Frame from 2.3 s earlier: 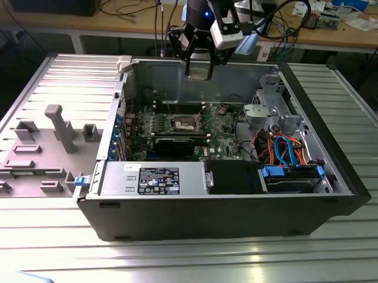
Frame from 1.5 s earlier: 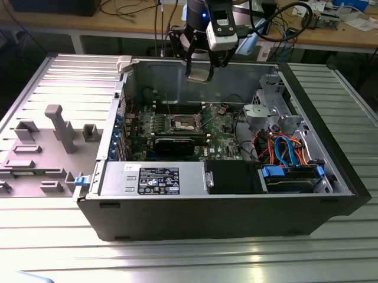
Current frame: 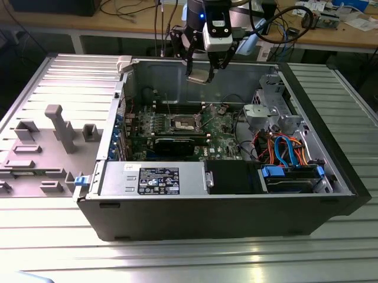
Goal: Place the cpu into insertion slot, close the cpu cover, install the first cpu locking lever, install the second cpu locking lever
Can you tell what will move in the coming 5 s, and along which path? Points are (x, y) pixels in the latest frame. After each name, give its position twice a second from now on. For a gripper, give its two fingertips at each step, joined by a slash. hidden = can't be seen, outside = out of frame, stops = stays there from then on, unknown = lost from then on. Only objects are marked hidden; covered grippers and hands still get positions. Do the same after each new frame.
gripper: (209, 80)/(190, 75) (209, 80)/(190, 75) (209, 80)/(191, 75) (209, 81)/(191, 75) (209, 82)/(191, 76) (209, 83)/(192, 76) (208, 85)/(191, 78) (208, 88)/(192, 81) stops

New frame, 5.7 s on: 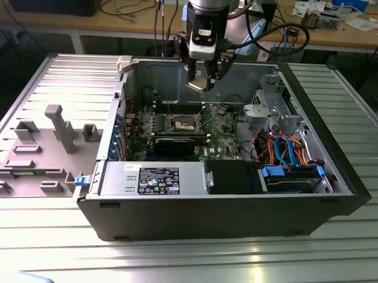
silver CPU chip: (198, 84) (198, 86) (198, 87) (198, 89) (197, 90) (197, 91) (197, 92) (197, 94) (196, 95) (195, 96) (195, 98)
gripper: (208, 89)/(192, 81) (207, 91)/(192, 82) (207, 93)/(193, 84) (206, 94)/(193, 85) (206, 96)/(193, 86) (206, 98)/(194, 88) (205, 99)/(194, 89) (205, 100)/(194, 90) (204, 102)/(194, 91) (203, 104)/(195, 92) (201, 105)/(194, 94)

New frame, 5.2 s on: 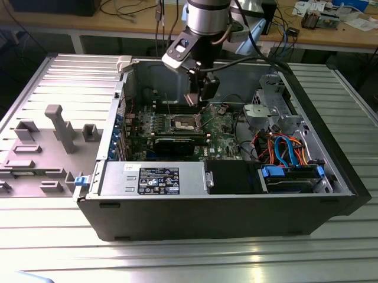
silver CPU chip: (194, 98) (194, 99) (194, 100) (194, 100) (193, 102) (192, 104) (191, 106) stops
gripper: (200, 106)/(194, 94) (199, 107)/(194, 95) (199, 107)/(194, 95) (199, 108)/(194, 96) (198, 109)/(194, 97) (197, 112)/(193, 100) (196, 114)/(193, 102) stops

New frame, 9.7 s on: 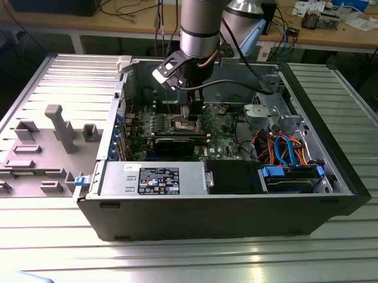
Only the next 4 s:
gripper: (192, 119)/(190, 108) (192, 121)/(190, 109) (192, 121)/(190, 109) (192, 121)/(190, 109) (191, 122)/(190, 110) (190, 122)/(189, 111) (189, 122)/(187, 111) (188, 124)/(187, 112) (188, 126)/(187, 114)

